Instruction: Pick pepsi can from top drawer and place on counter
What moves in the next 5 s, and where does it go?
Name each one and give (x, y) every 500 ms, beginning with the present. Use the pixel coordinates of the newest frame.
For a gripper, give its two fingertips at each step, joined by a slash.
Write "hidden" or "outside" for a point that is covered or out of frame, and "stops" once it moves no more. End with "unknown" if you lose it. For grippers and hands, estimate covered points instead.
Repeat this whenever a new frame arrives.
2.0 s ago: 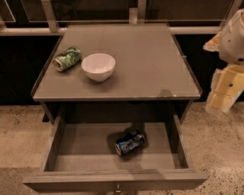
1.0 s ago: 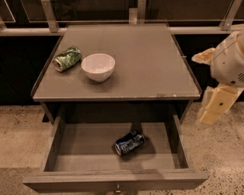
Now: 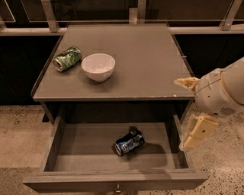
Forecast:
robot gripper: (174, 82)/(181, 149) (170, 100)/(175, 168) (164, 121)/(166, 188) (163, 121)/(166, 187) (163, 123)/(163, 185) (163, 123)/(161, 181) (162, 121)/(159, 177) (152, 118)/(150, 168) (141, 116)/(141, 163) (134, 116)/(133, 162) (129, 117)/(127, 162)

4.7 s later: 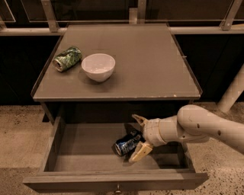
blue pepsi can: (130, 142) (130, 142) (129, 143) (127, 145) (126, 146) (129, 145) (132, 144) (142, 137) (147, 128) (150, 121) (153, 114)
robot gripper: (132, 115)/(130, 161) (128, 118)/(126, 163) (126, 122)/(124, 161) (125, 128)/(123, 158) (124, 134)/(123, 154) (127, 133)/(125, 154) (131, 132)/(128, 154) (141, 124)/(136, 148) (146, 115)/(141, 141) (149, 108)/(144, 134) (151, 101)/(148, 128)

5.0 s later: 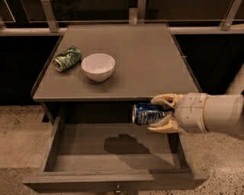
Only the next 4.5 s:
blue pepsi can: (153, 114) (157, 101) (157, 97) (161, 87) (166, 79) (169, 72) (168, 69) (166, 68) (163, 70) (158, 73)
robot gripper: (151, 101)/(148, 128) (155, 87)/(150, 115) (153, 83)/(149, 111) (156, 74)/(157, 101) (162, 66)/(163, 91) (166, 60)/(166, 83) (165, 58)/(163, 79) (164, 57)/(161, 78) (167, 51)/(163, 82) (173, 43)/(164, 89)

